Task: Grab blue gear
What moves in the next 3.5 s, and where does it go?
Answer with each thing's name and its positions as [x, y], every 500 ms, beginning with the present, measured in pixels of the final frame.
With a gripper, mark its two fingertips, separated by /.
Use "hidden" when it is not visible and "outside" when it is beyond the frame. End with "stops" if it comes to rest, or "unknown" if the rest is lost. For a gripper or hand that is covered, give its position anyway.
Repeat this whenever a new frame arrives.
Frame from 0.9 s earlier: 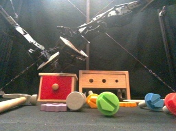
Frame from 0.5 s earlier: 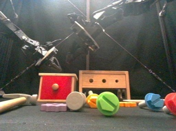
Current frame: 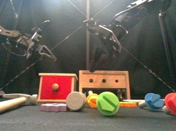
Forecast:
left gripper: [56, 60]/[55, 60] [52, 59]/[51, 60] [50, 59]/[48, 60] stops
right gripper: [91, 71]/[93, 72] [104, 82]/[106, 83] [109, 90]/[112, 91] [104, 94]/[108, 95] [99, 97]/[105, 99] [98, 99]/[104, 101] [98, 102]/[108, 103] [99, 102]/[107, 103]

